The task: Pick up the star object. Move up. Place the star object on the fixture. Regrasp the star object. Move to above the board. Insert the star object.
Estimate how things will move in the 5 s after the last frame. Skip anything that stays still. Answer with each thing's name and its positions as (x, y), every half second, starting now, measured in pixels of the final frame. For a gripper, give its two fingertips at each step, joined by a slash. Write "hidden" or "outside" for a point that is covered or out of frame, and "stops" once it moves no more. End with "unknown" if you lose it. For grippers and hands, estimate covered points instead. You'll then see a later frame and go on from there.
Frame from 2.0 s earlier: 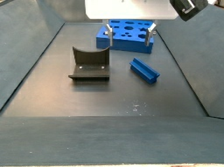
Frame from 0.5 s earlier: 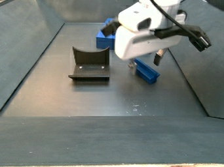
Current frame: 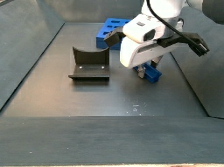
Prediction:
blue star-shaped peg: (146, 70) (146, 70) (145, 70) (146, 67) (149, 55) (152, 43) (155, 27) (150, 22) (135, 23) (120, 21) (105, 19)
gripper: (143, 75)/(150, 72) (143, 74)/(151, 71) (141, 75)/(149, 71) (142, 71)/(150, 67) (144, 59)/(153, 55) (147, 46)/(156, 43) (151, 28)/(161, 25) (140, 28)/(153, 27) (123, 31)/(137, 31) (107, 35)/(121, 35) (94, 25)/(109, 25)

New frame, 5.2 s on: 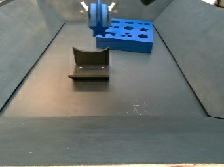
blue star-shaped peg: (99, 18) (91, 19) (89, 32) (90, 50) (89, 58) stops
gripper: (90, 23)/(105, 23) (81, 22)/(96, 21) (84, 40)/(97, 39) (84, 58)/(96, 58) (84, 64)/(95, 64) (75, 56)/(101, 57) (70, 37)/(100, 38) (70, 14)/(100, 14) (73, 5)/(102, 3) (73, 7)/(103, 4) (73, 7)/(103, 4)

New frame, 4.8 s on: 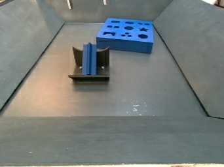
blue star-shaped peg: (89, 59) (89, 59) (89, 59) (89, 59) (89, 59) (89, 59) (89, 59) (87, 51) (84, 38) (81, 24) (77, 5)
gripper: (73, 8)/(103, 5) (73, 7)/(104, 4) (73, 5)/(105, 4) (73, 5)/(105, 2) (77, 27)/(106, 25) (79, 45)/(106, 43) (80, 57)/(105, 55) (85, 57)/(100, 55) (82, 41)/(94, 41) (75, 20)/(89, 19) outside

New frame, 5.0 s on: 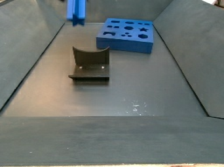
blue star-shaped peg: (77, 5) (89, 1) hidden hidden hidden hidden (130, 2) (141, 7) (144, 10) (145, 14) (145, 16)
gripper: outside outside outside outside outside outside outside (137, 3)/(146, 4) (140, 6)/(148, 7) (141, 10)/(148, 10) (142, 13)/(149, 12)

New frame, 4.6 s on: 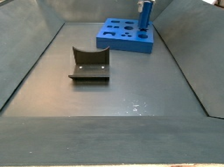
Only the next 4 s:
blue star-shaped peg: (145, 15) (145, 16) (144, 17) (143, 18) (143, 20) (144, 21) (145, 23) (145, 25) (146, 27)
gripper: (141, 11)/(148, 11) (142, 14)/(149, 13) (140, 13)/(146, 13) (139, 15)/(146, 15) (140, 15)/(146, 15) (140, 18)/(147, 17) (141, 20)/(148, 19) (142, 21)/(148, 20) (142, 23)/(149, 22)

